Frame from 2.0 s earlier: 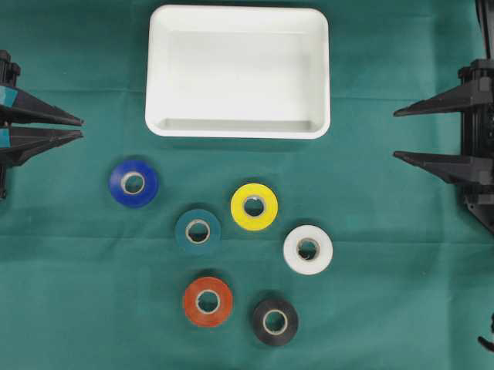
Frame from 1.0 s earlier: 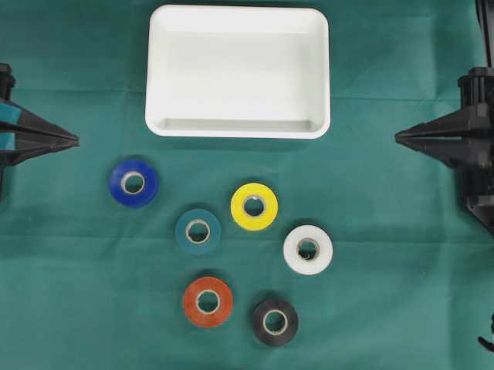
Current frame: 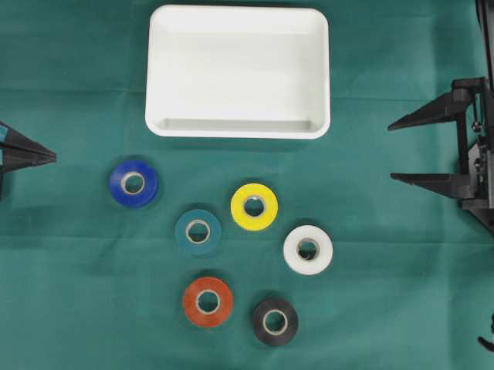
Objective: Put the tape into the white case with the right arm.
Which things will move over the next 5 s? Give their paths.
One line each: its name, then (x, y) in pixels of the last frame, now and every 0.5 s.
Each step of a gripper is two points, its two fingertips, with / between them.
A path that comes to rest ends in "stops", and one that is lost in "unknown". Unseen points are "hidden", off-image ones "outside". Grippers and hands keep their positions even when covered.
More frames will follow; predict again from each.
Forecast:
right gripper: (387, 128)/(390, 176) (387, 142)/(392, 188) (387, 162)/(396, 207) (369, 174)/(379, 218) (322, 189)/(333, 233) (278, 201)/(290, 245) (238, 209)/(249, 251) (198, 217)/(208, 257) (195, 215)/(206, 256) (193, 214)/(203, 254) (195, 218)/(203, 248)

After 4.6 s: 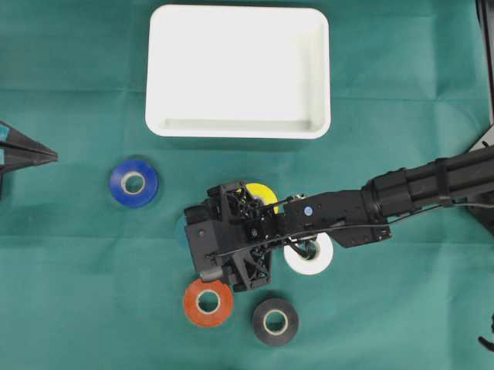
teal tape roll: (198, 232) (200, 231) (203, 230) (197, 229) (192, 218) (190, 170) (207, 87) (236, 41) (237, 49) (237, 54) (237, 54)
right gripper: (193, 214)/(203, 254) (196, 219)/(203, 247) (199, 224)/(204, 240) (197, 222)/(201, 238) (194, 210)/(198, 226) (193, 161)/(195, 178) (211, 79)/(209, 96) (241, 33)/(237, 50) (241, 33)/(235, 64) (262, 40)/(254, 80) (310, 55)/(301, 96)

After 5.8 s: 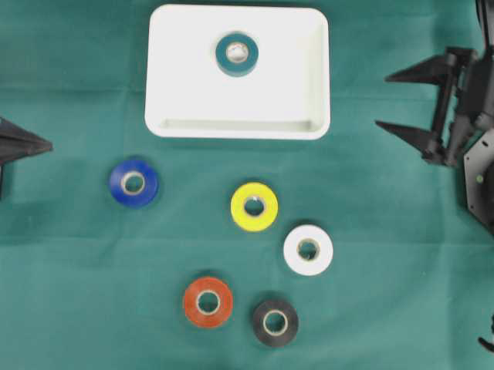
right gripper: (385, 79)/(375, 123) (389, 118)/(387, 162) (392, 157)/(399, 201) (375, 179)/(386, 222) (357, 201)/(372, 242) (325, 234)/(344, 273) (273, 279)/(296, 315) (261, 291)/(285, 327) (255, 294)/(279, 329) (258, 299)/(282, 334) (272, 309)/(281, 324)

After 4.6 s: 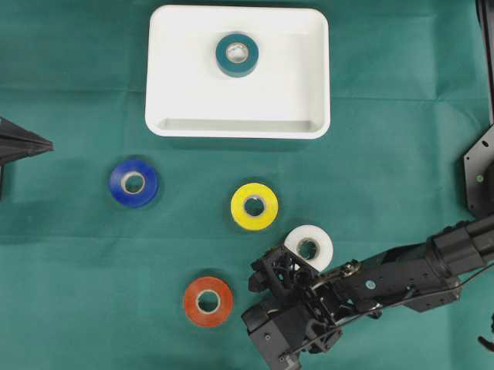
black tape roll: hidden (278, 317) hidden hidden hidden hidden (246, 94) (250, 89) stops
right gripper: (259, 301)/(283, 335) (271, 309)/(281, 323) (268, 304)/(277, 319) (258, 292)/(266, 307) (243, 202)/(246, 219) (242, 122)/(242, 139) (249, 75)/(246, 91) (262, 70)/(258, 89) (289, 69)/(284, 99) (316, 68)/(309, 108) (348, 83)/(342, 125)

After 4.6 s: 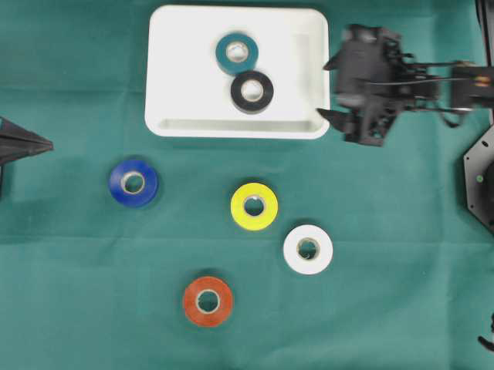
right gripper: (323, 68)/(316, 110) (358, 89)/(352, 131) (380, 125)/(379, 167) (384, 153)/(389, 191) (358, 157)/(362, 192) (290, 161)/(293, 195) (217, 162)/(221, 196) (177, 163)/(181, 197) (157, 165)/(161, 198) (137, 167)/(140, 200) (135, 168)/(139, 201)

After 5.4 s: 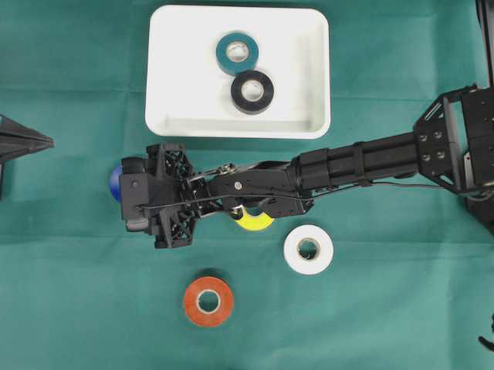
blue tape roll: (134, 183) (133, 181) (126, 173) (127, 151) (150, 103) (175, 56) (184, 48) (191, 46) (189, 62) (188, 68) (188, 68)
right gripper: (134, 169)/(137, 201) (134, 174)/(137, 191) (130, 166)/(132, 183) (130, 145)/(131, 162) (154, 98)/(154, 115) (179, 52)/(176, 69) (191, 44)/(187, 61) (200, 40)/(196, 61) (205, 47)/(199, 80) (276, 63)/(270, 103) (317, 80)/(311, 122)

